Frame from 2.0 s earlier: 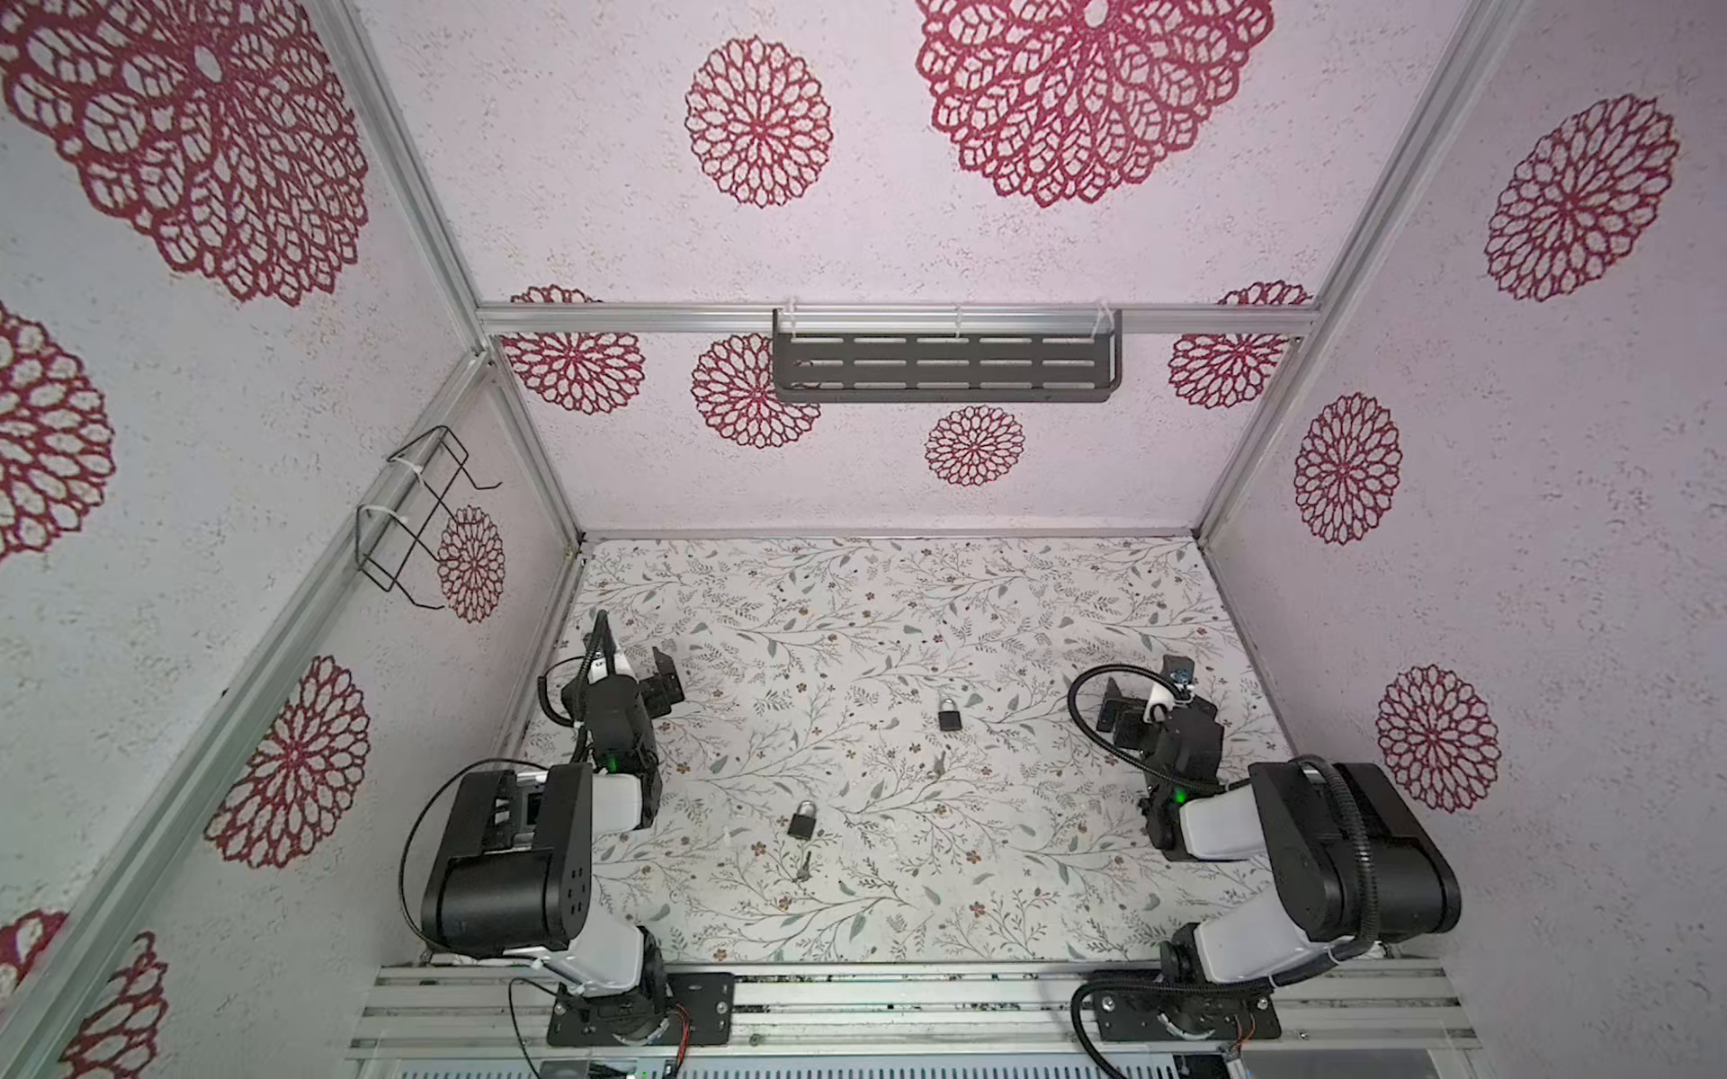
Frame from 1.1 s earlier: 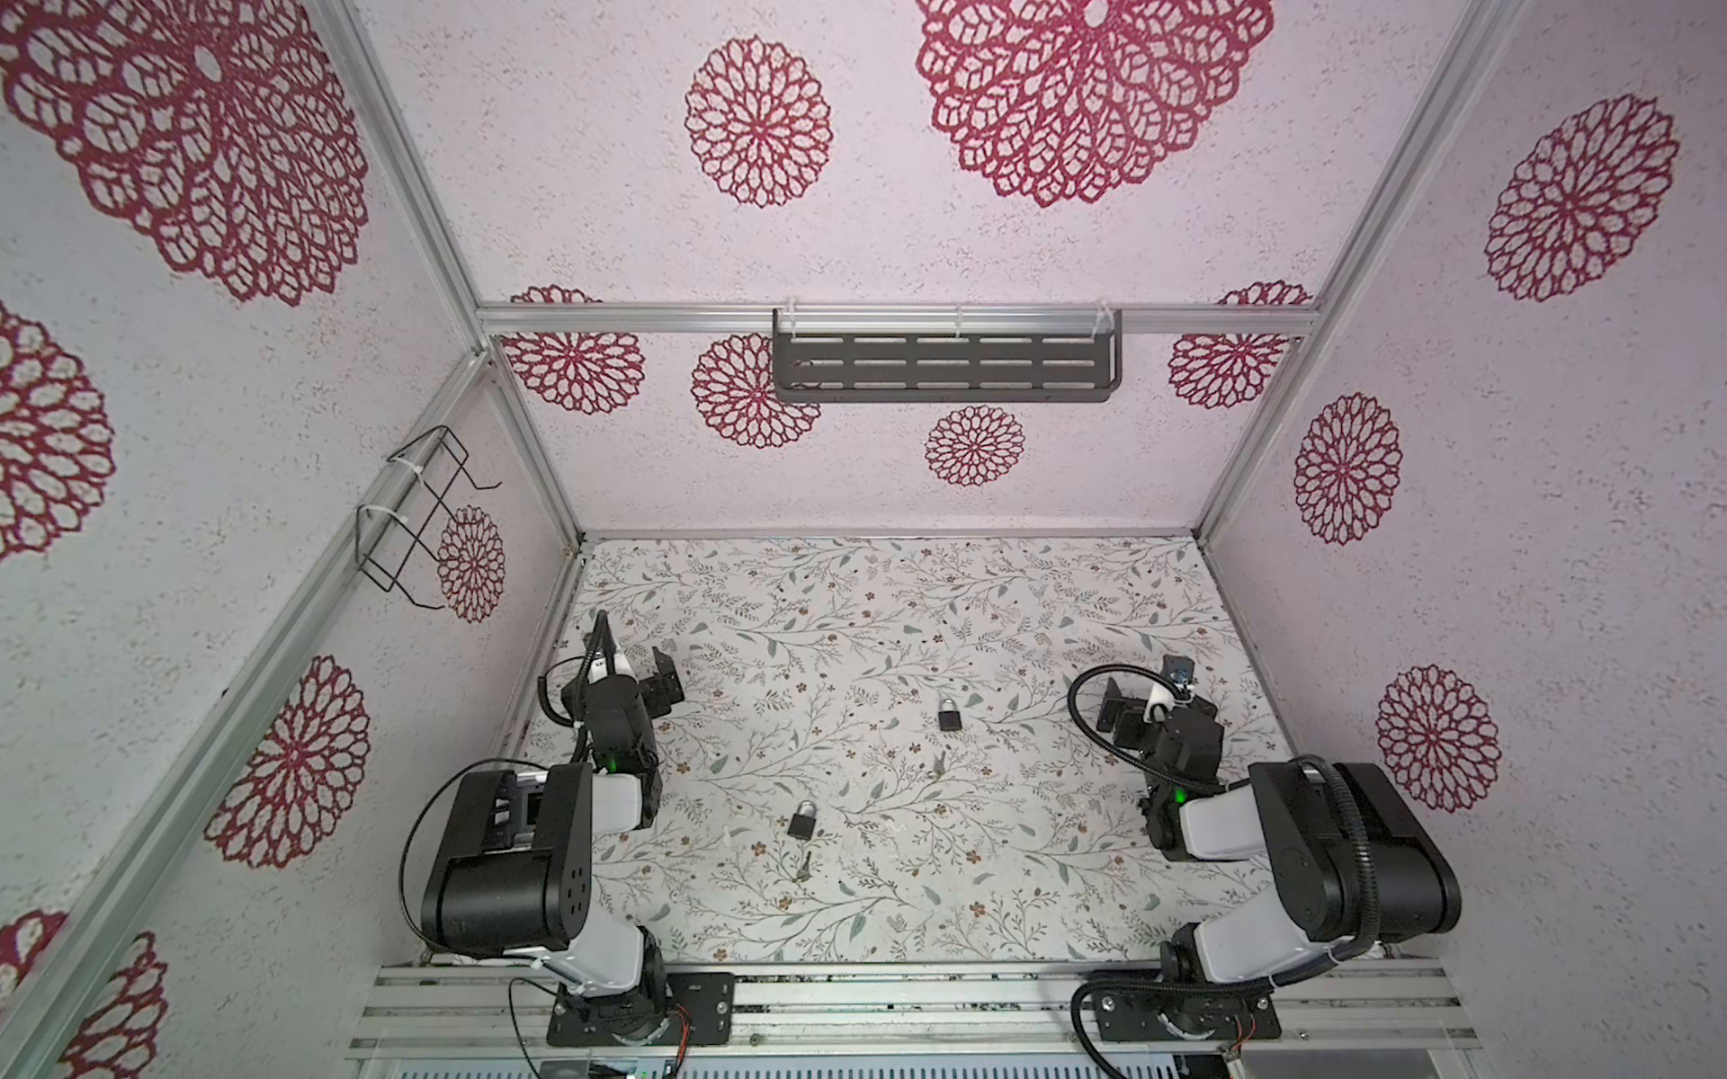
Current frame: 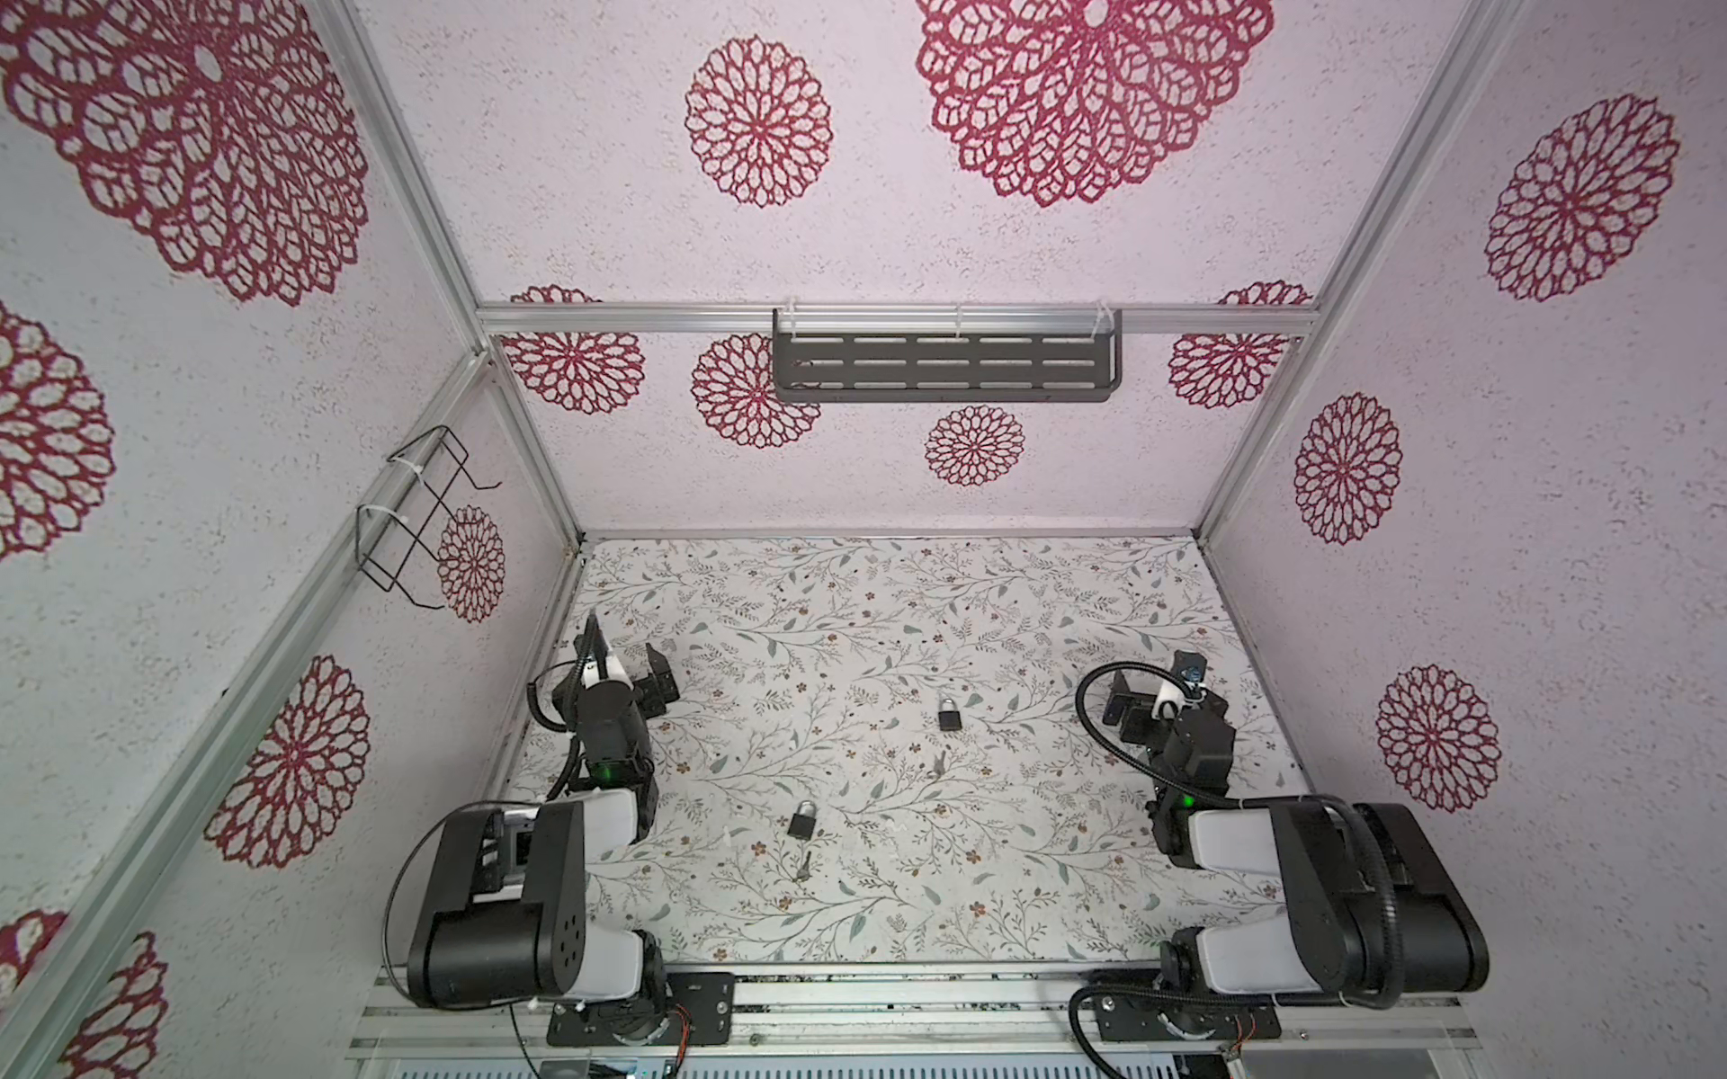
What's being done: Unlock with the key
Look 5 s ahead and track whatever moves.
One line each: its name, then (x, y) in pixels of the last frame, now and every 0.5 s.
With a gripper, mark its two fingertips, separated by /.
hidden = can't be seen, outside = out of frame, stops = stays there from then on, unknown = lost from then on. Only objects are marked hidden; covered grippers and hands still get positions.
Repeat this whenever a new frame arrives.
robot's left gripper: (578, 671)/(649, 650) (545, 682)/(610, 638) (597, 699)/(647, 654) (706, 716)/(763, 688) (762, 747)/(823, 726) (779, 748)/(840, 725) (782, 743)/(843, 719) (797, 743)/(858, 721) stops
robot's right gripper: (1118, 674)/(1189, 683) (1144, 662)/(1211, 689) (1126, 673)/(1182, 709) (1035, 707)/(1097, 725) (960, 761)/(1025, 763) (925, 763)/(992, 762) (927, 768)/(993, 766) (931, 774)/(997, 771) (931, 777)/(991, 769) (933, 781)/(968, 778) (933, 783)/(954, 781)

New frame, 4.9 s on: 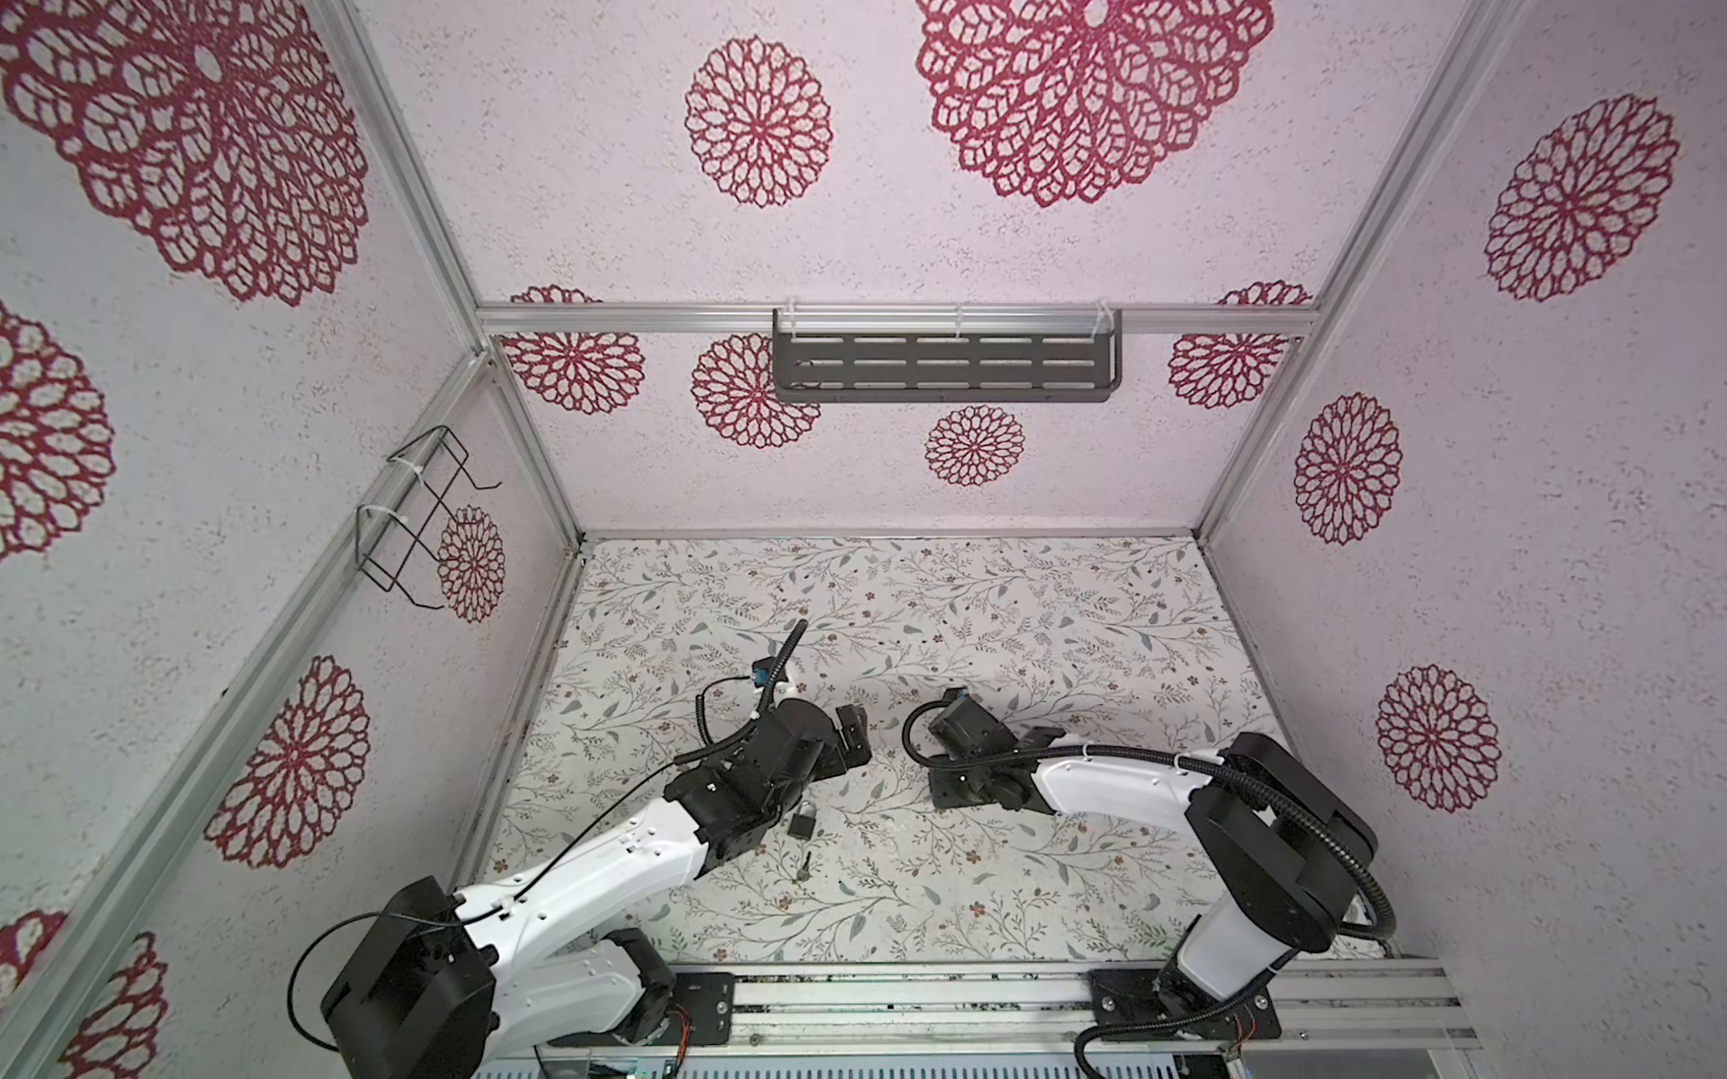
small silver key: hidden hidden hidden hidden hidden (936, 718) (912, 697) (896, 685) stops
robot's left gripper: (799, 733)/(864, 715) (794, 735)/(860, 716) (794, 735)/(859, 716) (800, 737)/(862, 714) (821, 738)/(874, 707) (851, 734)/(878, 688) (894, 719)/(906, 668) (905, 715)/(914, 660) (894, 706)/(897, 662) (892, 703)/(893, 662) (885, 695)/(884, 660)
robot's right gripper: (933, 784)/(957, 782) (935, 779)/(950, 777) (939, 772)/(944, 771) (948, 765)/(949, 765) (949, 744)/(951, 743) (939, 721)/(941, 721) (915, 702)/(916, 702) (895, 690)/(897, 689) stops

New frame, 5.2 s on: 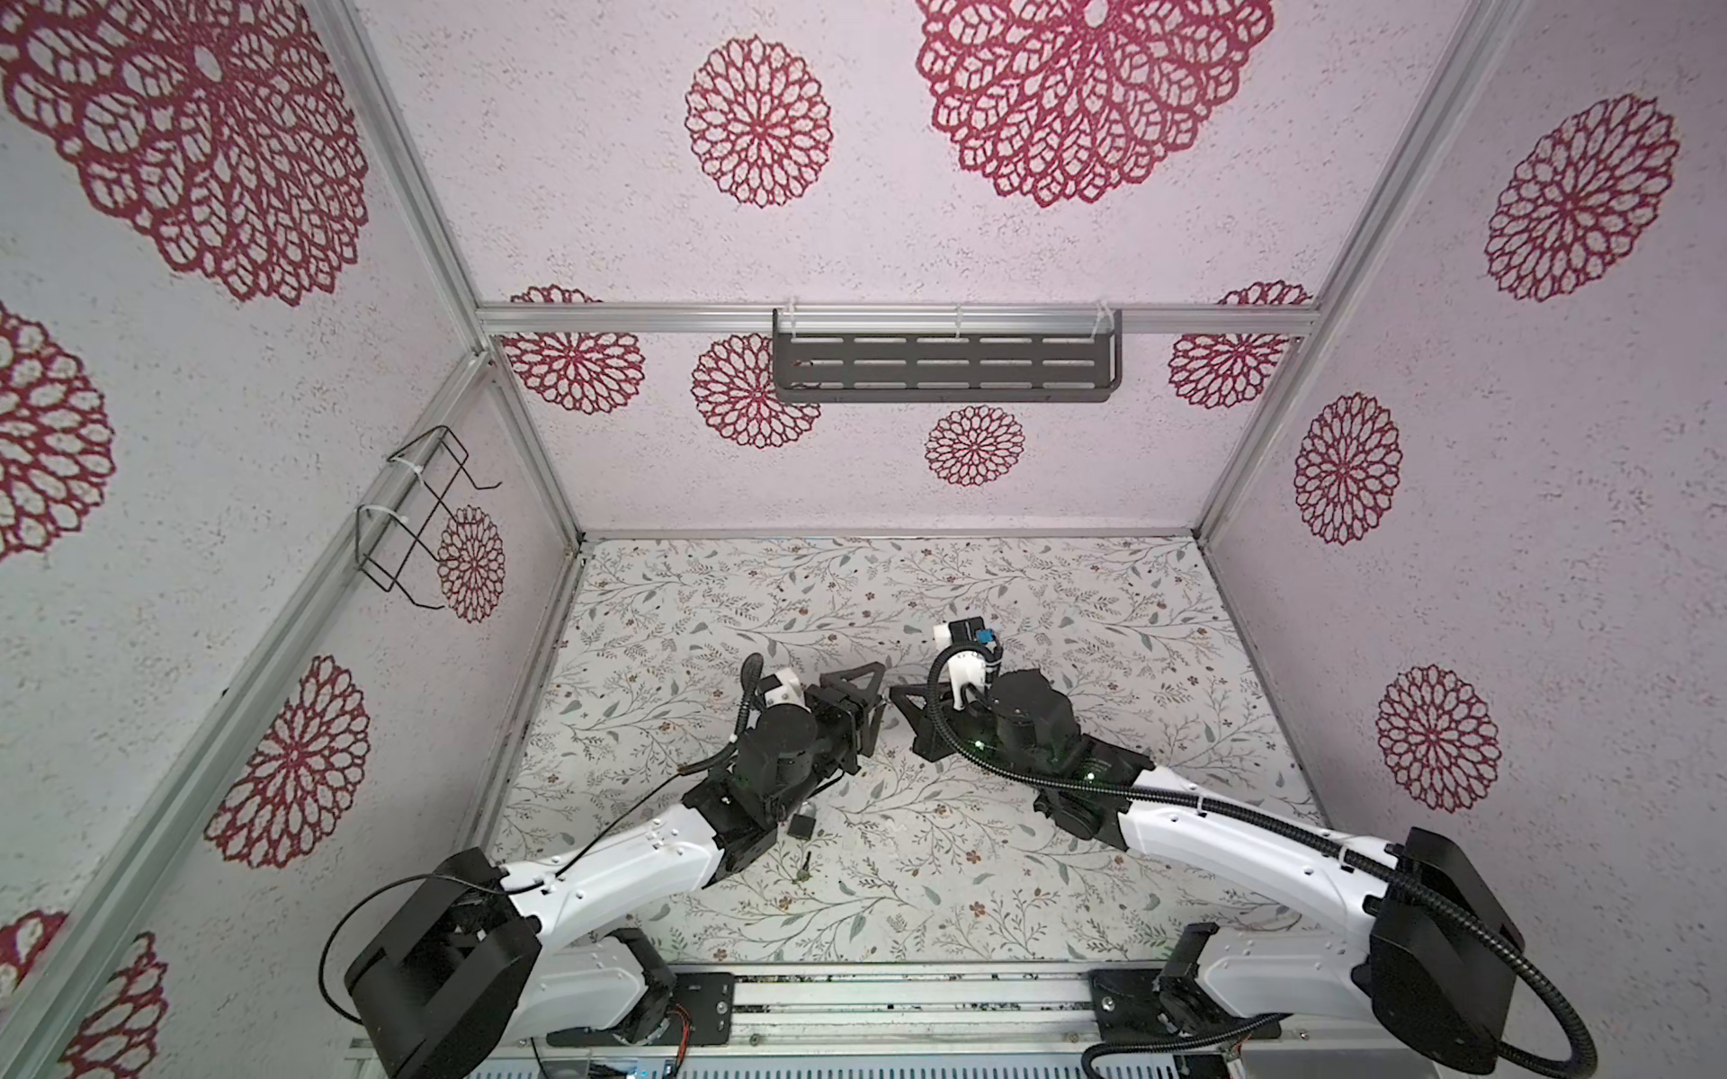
small silver key: (885, 682) (888, 685) (886, 684) (875, 678) (877, 682) (887, 681) (890, 683) (888, 688) (888, 687) (893, 684) (937, 676)
robot's left gripper: (882, 698)/(882, 667) (879, 691)/(879, 677) (877, 685)/(877, 683) (856, 675)/(857, 673) (861, 675)/(863, 675) (883, 670)/(885, 671) (890, 671)/(892, 672) (893, 672)/(894, 672) (892, 671)/(894, 672) (890, 670)/(898, 674) (863, 643)/(904, 649)
robot's right gripper: (891, 694)/(892, 693) (896, 698)/(898, 697) (897, 696)/(898, 695) (897, 698)/(919, 690) (892, 696)/(902, 690) (888, 707)/(893, 702) (883, 705)/(886, 700) (885, 704)/(886, 701) (889, 704)/(889, 703) (890, 700)/(891, 699) (942, 685)/(943, 685)

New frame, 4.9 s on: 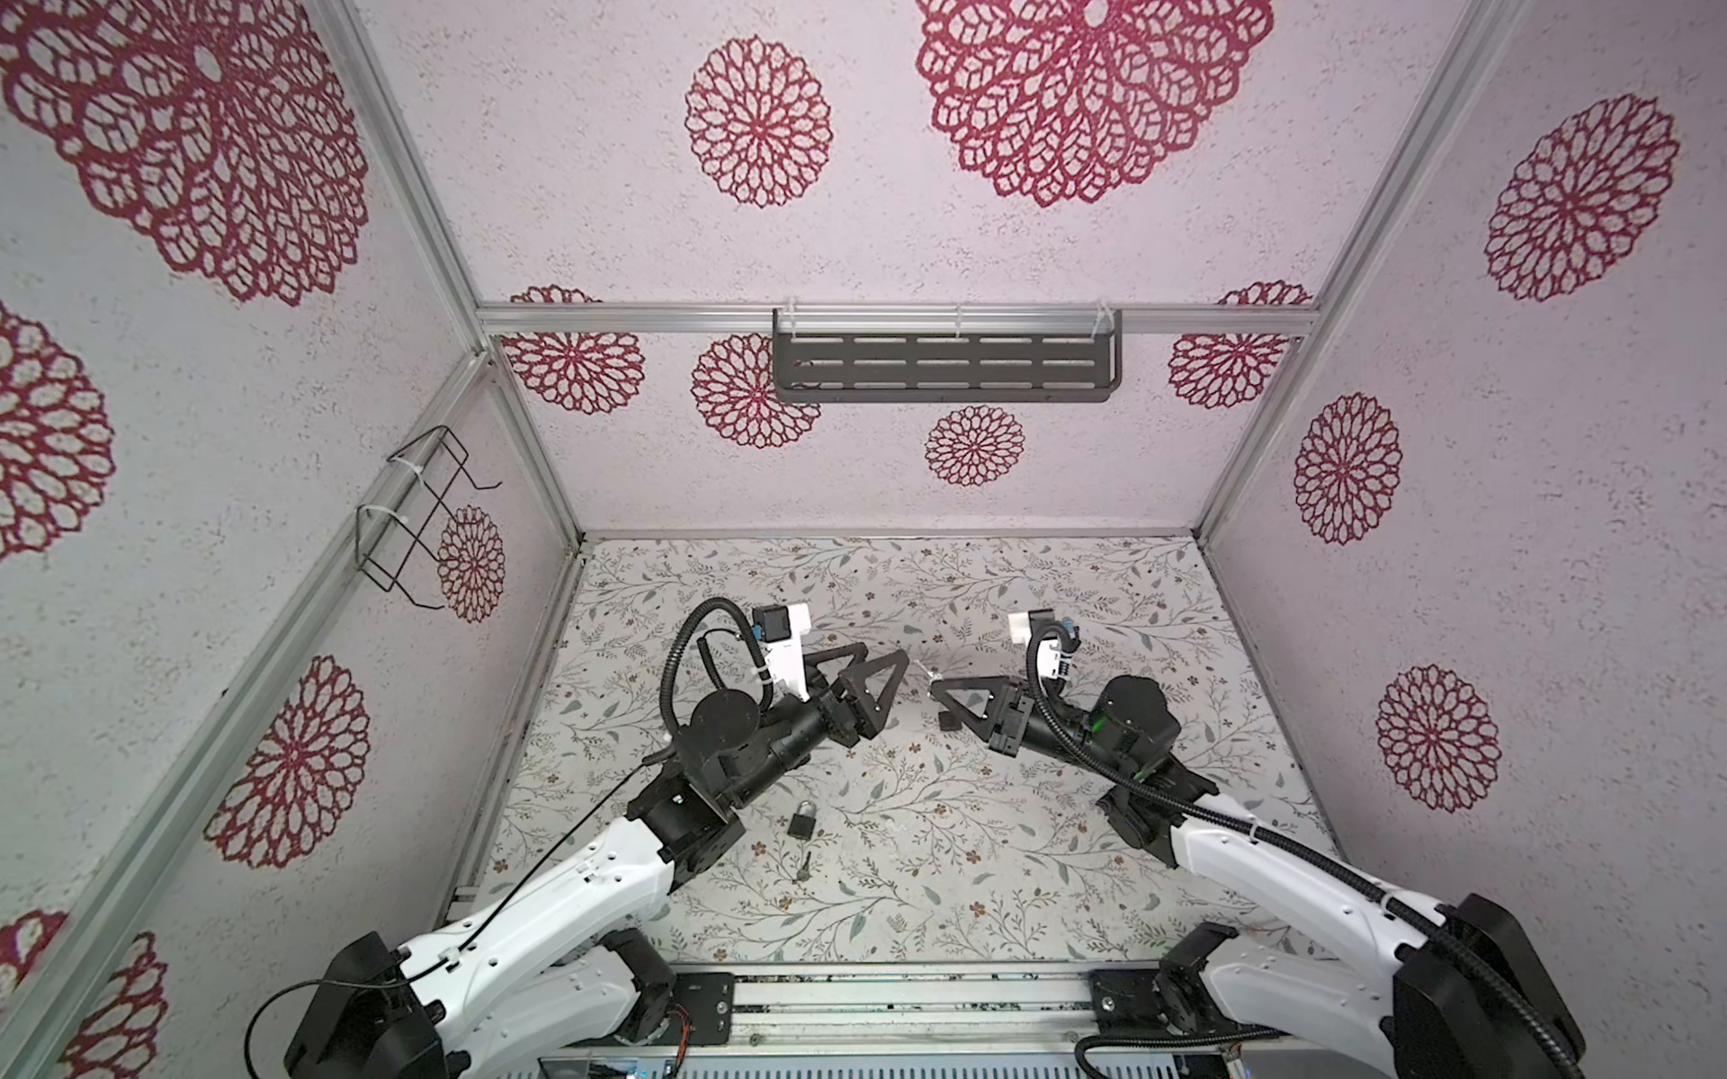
small silver key: (928, 674) (990, 685) (1020, 712) (1031, 720) (1033, 720) (1028, 718) (1026, 715) (1025, 715) (1025, 715) (1028, 718) (998, 709)
robot's left gripper: (864, 647)/(904, 657) (883, 655)/(932, 645) (924, 684)/(976, 680) (920, 718)/(968, 717) (919, 716)/(961, 718) (919, 725)/(952, 727) (923, 723)/(950, 725) (924, 721)/(946, 722) (919, 725)/(940, 726) (903, 716)/(926, 714) (885, 705)/(907, 697)
robot's right gripper: (932, 687)/(932, 686) (998, 702)/(999, 702) (1026, 728)/(1028, 729) (1036, 737)/(1038, 737) (1040, 737)/(1041, 737) (1035, 735)/(1037, 736) (1032, 733)/(1034, 734) (1032, 733)/(1033, 734) (1031, 733)/(1033, 734) (1033, 736)/(1034, 736) (997, 725)/(999, 725)

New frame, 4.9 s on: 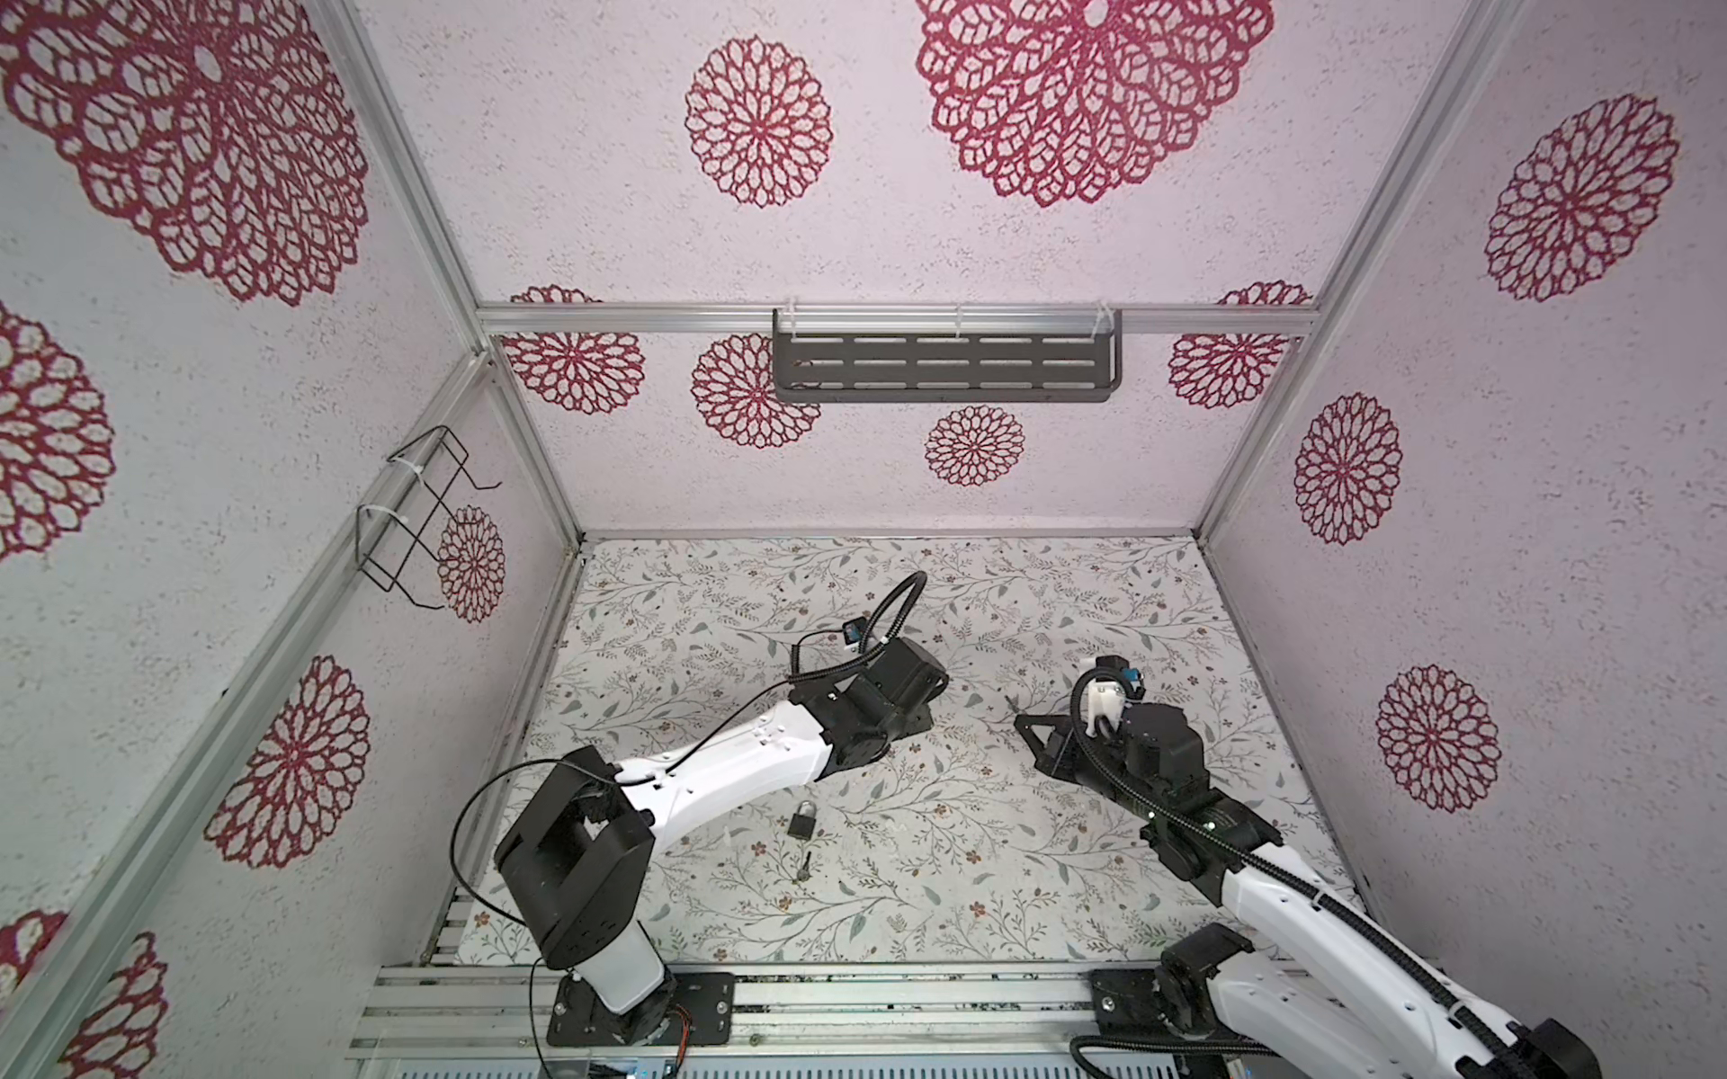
small silver key: (1012, 707) (944, 718) (879, 733) (880, 719) (880, 713) (875, 704) (879, 697) (871, 700) (871, 697) stops
robot's left gripper: (888, 706)/(910, 699) (860, 702)/(881, 690) (847, 700)/(865, 685) (852, 701)/(870, 686) (858, 698)/(876, 683) (860, 692)/(877, 676) (858, 689)/(875, 674) (855, 688)/(870, 671) (851, 685)/(865, 667) (840, 680)/(853, 662) (838, 679)/(851, 661)
robot's right gripper: (1017, 722)/(1019, 723) (953, 732)/(955, 732) (881, 748)/(882, 747) (883, 733)/(884, 733) (885, 727)/(886, 727) (881, 719)/(882, 718) (885, 712)/(886, 712) (882, 714)/(884, 714) (872, 707)/(873, 707) (882, 706)/(884, 706) (870, 700)/(871, 699)

